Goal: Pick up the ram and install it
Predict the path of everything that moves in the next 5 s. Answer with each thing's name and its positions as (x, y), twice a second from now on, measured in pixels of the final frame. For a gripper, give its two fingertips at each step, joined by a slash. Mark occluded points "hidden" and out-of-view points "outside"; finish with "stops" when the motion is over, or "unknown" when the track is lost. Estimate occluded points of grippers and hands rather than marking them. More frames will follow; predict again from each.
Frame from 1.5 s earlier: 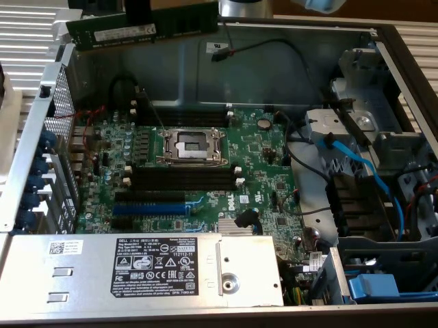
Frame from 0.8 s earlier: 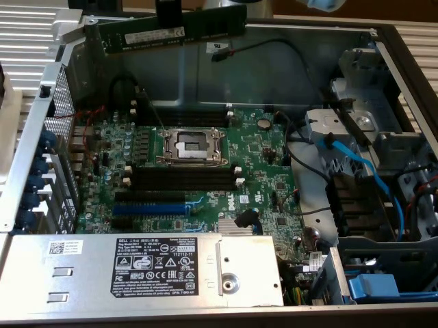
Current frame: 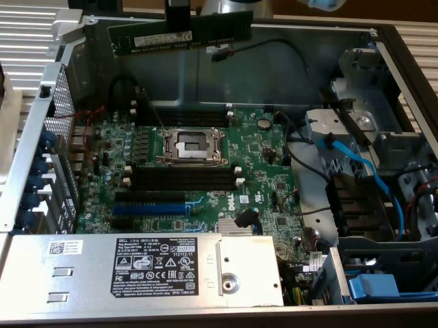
green RAM stick: (181, 33) (182, 34) (183, 35) (184, 37) (186, 42) (188, 47) (193, 53) stops
gripper: (176, 29)/(177, 30) (176, 27)/(177, 28) (181, 28)/(181, 29) (179, 32)/(180, 33) (180, 38)/(180, 39) (184, 44)/(184, 45) (189, 51)/(189, 52) stops

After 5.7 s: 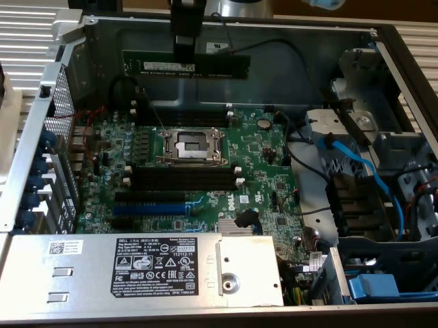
green RAM stick: (186, 66) (186, 79) (186, 89) (186, 96) (187, 102) (187, 109) (187, 117) (187, 122) (187, 127) (187, 133) (187, 138)
gripper: (182, 62)/(182, 63) (182, 75)/(182, 76) (182, 87)/(182, 88) (182, 94)/(182, 95) (183, 100)/(183, 101) (183, 107)/(183, 108) (183, 115)/(183, 116) (183, 124)/(183, 125) (183, 132)/(183, 133) (183, 137)/(183, 138) (183, 137)/(183, 138)

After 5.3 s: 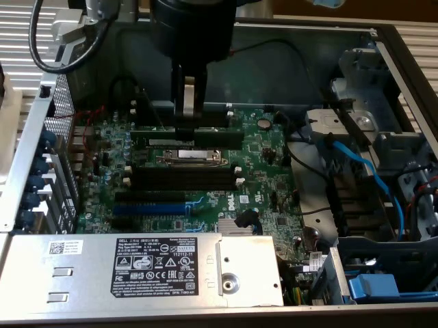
green RAM stick: (187, 141) (187, 147) (187, 151) (187, 153) (187, 154) (186, 155) (186, 157) (186, 158) (185, 160) stops
gripper: (183, 140)/(183, 141) (183, 147)/(183, 148) (184, 151)/(184, 153) (184, 154)/(184, 156) (184, 156)/(184, 157) (183, 156)/(183, 157) (183, 157)/(183, 158) (183, 159)/(183, 160) (183, 161)/(183, 163) (183, 165)/(183, 166) (181, 165)/(181, 167)

